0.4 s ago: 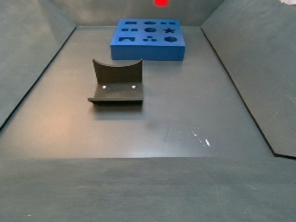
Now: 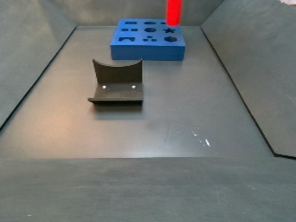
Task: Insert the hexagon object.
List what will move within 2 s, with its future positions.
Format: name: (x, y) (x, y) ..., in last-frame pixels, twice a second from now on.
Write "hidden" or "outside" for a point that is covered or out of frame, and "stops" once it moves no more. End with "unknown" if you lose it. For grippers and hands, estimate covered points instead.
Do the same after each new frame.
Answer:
red hexagonal peg: (174, 12) (175, 18) (174, 20) (173, 21) (171, 21)

